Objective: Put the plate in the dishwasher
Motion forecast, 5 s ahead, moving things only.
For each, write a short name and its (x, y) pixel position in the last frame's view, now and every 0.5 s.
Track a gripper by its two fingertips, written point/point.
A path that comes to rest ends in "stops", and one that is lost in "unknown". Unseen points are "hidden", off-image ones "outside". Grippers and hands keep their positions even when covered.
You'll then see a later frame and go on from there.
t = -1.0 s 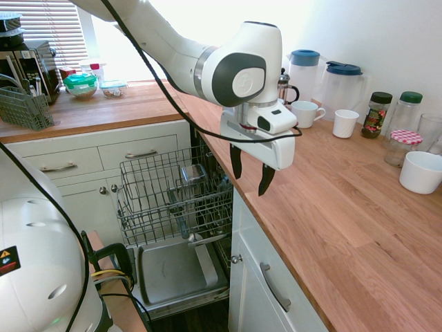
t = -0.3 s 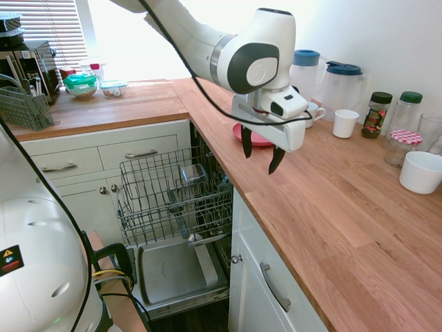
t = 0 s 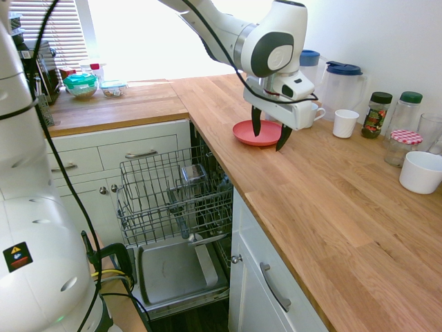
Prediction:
red plate: (258, 133) (258, 133) (258, 133) (258, 133) (258, 133) (255, 131) (255, 131) (257, 124) (255, 99) (231, 94) (219, 100)
gripper: (279, 147)/(259, 134) (279, 140)/(264, 125) (277, 143)/(265, 127) (276, 145)/(264, 128) (274, 146)/(263, 131) (272, 144)/(265, 135) (270, 144)/(268, 140) (276, 134)/(276, 134) (278, 99)/(278, 99) (253, 82)/(253, 82) (236, 81)/(236, 81)

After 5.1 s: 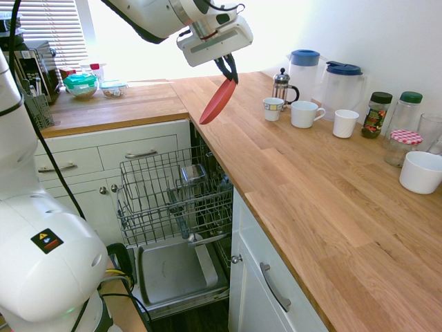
red plate: (218, 101) (189, 92) (180, 91) (176, 92) (171, 111) (165, 136) (163, 153) (162, 163) (162, 171) (162, 175) (162, 177)
gripper: (234, 77)/(234, 77) (195, 64)/(195, 64) (176, 64)/(176, 64) (170, 63)/(170, 63) (167, 86)/(167, 86) (159, 117)/(159, 117) (159, 132)/(159, 132) (160, 143)/(160, 143) (158, 149)/(158, 149) (160, 156)/(160, 156) (159, 155)/(159, 155)

